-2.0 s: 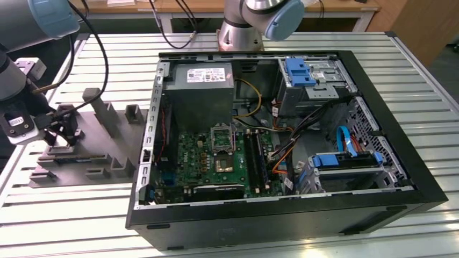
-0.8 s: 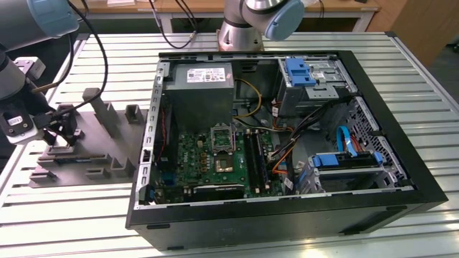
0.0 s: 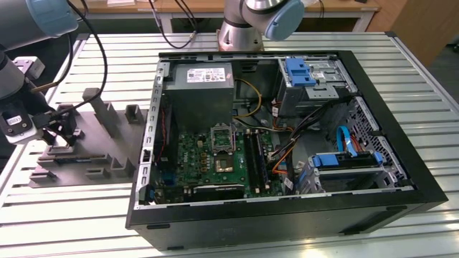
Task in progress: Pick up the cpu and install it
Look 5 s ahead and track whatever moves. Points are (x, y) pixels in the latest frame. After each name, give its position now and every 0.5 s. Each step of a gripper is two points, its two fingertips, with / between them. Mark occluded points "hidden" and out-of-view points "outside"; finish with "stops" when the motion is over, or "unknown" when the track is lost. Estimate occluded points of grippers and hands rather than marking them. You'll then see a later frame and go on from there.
silver CPU chip: (62, 140) (62, 140) (62, 140) (60, 139) (59, 137) (58, 136) (57, 136) (56, 135) stops
gripper: (75, 145)/(57, 145) (74, 145)/(58, 146) (74, 145)/(58, 145) (73, 144)/(57, 144) (72, 143)/(55, 143) (71, 141)/(54, 142) (70, 141)/(54, 142) (70, 141)/(53, 141) stops

